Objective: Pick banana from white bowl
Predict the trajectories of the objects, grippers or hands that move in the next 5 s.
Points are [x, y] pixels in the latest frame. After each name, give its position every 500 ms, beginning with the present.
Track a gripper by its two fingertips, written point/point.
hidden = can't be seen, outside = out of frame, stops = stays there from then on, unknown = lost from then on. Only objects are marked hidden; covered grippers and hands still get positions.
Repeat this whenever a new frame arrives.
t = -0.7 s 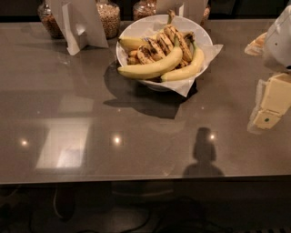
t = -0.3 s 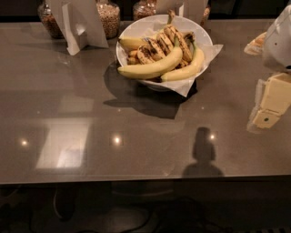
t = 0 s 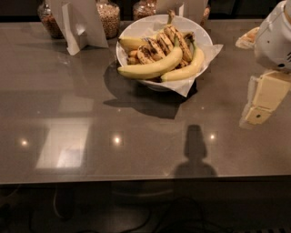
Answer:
robot gripper: [242, 126]/[237, 45] [218, 102]/[209, 24] [203, 87]/[191, 11] [194, 80]/[181, 5] [179, 73]/[170, 19] [163, 67]/[157, 38] [154, 67]/[150, 51] [148, 76]/[142, 48] [147, 79]/[140, 49] [147, 81]/[141, 52] [147, 82]/[141, 54]

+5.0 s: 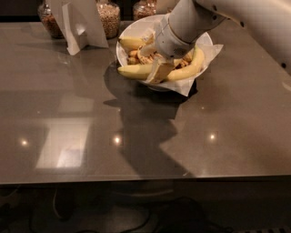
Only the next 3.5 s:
long yellow banana: [156, 66] [156, 66] [156, 66] [156, 66] [157, 63] [162, 52] [171, 40] [177, 33]
robot gripper: [147, 82]/[141, 54] [147, 82]/[142, 59] [147, 82]/[143, 62] [148, 82]/[143, 64] [151, 79]/[146, 61] [159, 68]/[153, 49] [169, 58]/[161, 37] [176, 52]/[168, 29]

